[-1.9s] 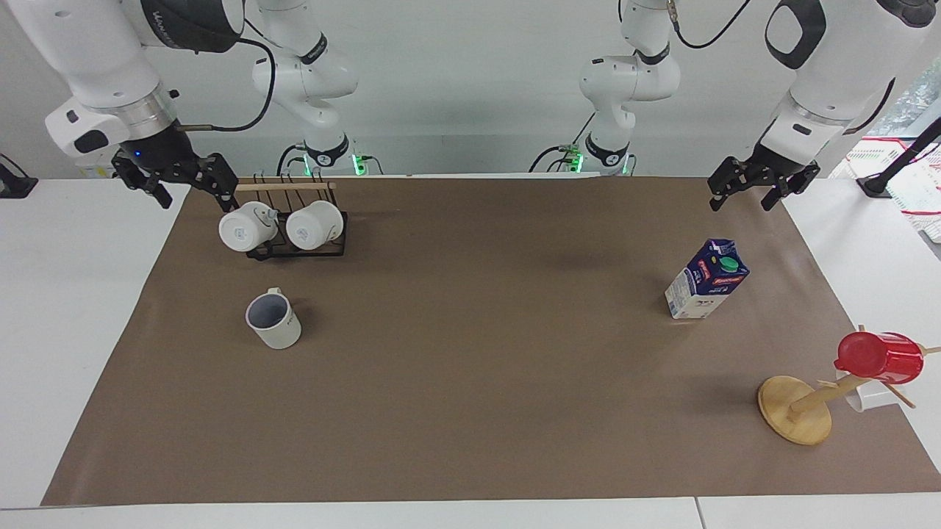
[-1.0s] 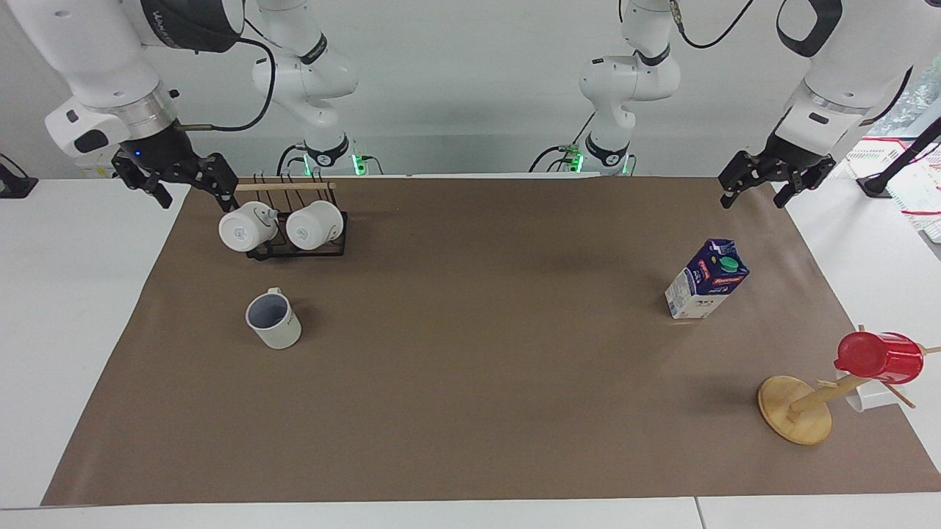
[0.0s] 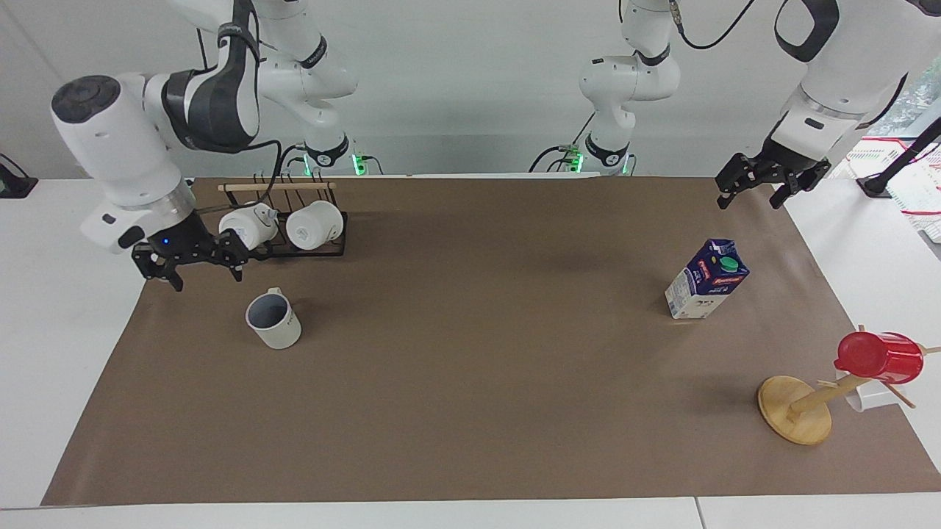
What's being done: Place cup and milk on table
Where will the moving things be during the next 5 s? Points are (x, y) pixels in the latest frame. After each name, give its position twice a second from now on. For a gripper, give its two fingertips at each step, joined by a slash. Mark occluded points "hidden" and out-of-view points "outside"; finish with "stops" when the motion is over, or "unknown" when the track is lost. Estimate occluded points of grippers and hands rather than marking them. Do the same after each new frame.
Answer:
white mug with dark interior: (273, 319) (273, 319) (273, 319) (279, 322) (319, 309) (387, 299) (433, 299) (438, 294) (442, 293) stops
blue and white milk carton: (706, 281) (706, 281) (706, 281) (706, 281) (706, 281) (706, 281) (705, 281) (714, 276) (721, 267) (719, 260) (685, 261)
robot's left gripper: (725, 205)/(773, 204) (725, 206)/(774, 205) (722, 215)/(770, 214) (723, 240)/(768, 237) (717, 257)/(760, 254) (705, 264)/(747, 261) (711, 267)/(730, 266) (722, 262)/(740, 260) (736, 240)/(756, 239) (731, 239)/(751, 238) (693, 240)/(713, 240)
robot's right gripper: (182, 288)/(237, 279) (203, 320)/(251, 308) (222, 332)/(266, 319) (253, 333)/(263, 330) (280, 314)/(282, 314) (376, 299)/(378, 299) (417, 301)/(419, 301) (421, 299)/(423, 299) (423, 297)/(424, 297) (421, 301)/(439, 294) (379, 284)/(426, 274)

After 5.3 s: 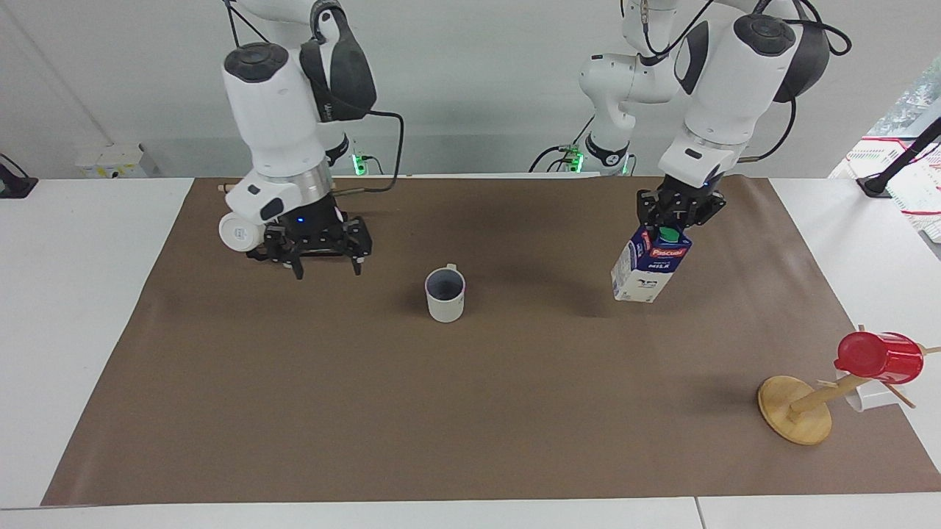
blue and white milk carton: (650, 263) (610, 264) (558, 269) (516, 276) (497, 280) (496, 282) (498, 283) stops
robot's left gripper: (655, 239)/(675, 238) (608, 239)/(628, 239) (552, 247)/(571, 246) (508, 254)/(526, 253) (489, 260)/(508, 259) (488, 261)/(507, 260) (490, 263)/(509, 261) (481, 258)/(524, 254) (573, 226)/(621, 220) (670, 217)/(718, 213) (724, 193)/(774, 190)
robot's right gripper: (306, 275)/(359, 272) (208, 236)/(263, 240) (183, 201)/(236, 208) (193, 203)/(245, 209) (196, 202)/(248, 208) (189, 200)/(241, 207) (191, 199)/(243, 207) (193, 199)/(244, 207) (192, 196)/(243, 204) (190, 193)/(242, 200) (187, 189)/(240, 197)

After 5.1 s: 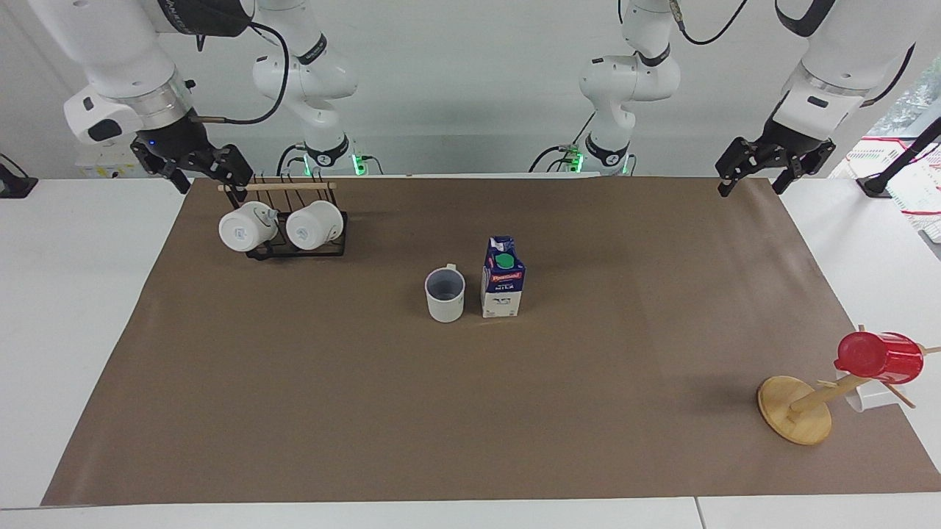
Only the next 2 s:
robot's left gripper: (726, 193)/(777, 190) (747, 186)/(796, 182) (741, 184)/(790, 181) stops

